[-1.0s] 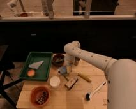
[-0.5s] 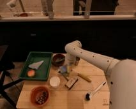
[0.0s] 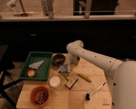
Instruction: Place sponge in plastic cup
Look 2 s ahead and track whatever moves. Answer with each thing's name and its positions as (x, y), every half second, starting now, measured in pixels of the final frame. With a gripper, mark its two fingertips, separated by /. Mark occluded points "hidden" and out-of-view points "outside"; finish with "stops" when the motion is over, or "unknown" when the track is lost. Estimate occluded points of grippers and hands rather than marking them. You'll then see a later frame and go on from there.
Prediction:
robot's right gripper: (67, 69)/(66, 68) (67, 68)/(66, 68) (66, 69)/(66, 68) (67, 72)/(65, 65) (68, 74)/(64, 63)

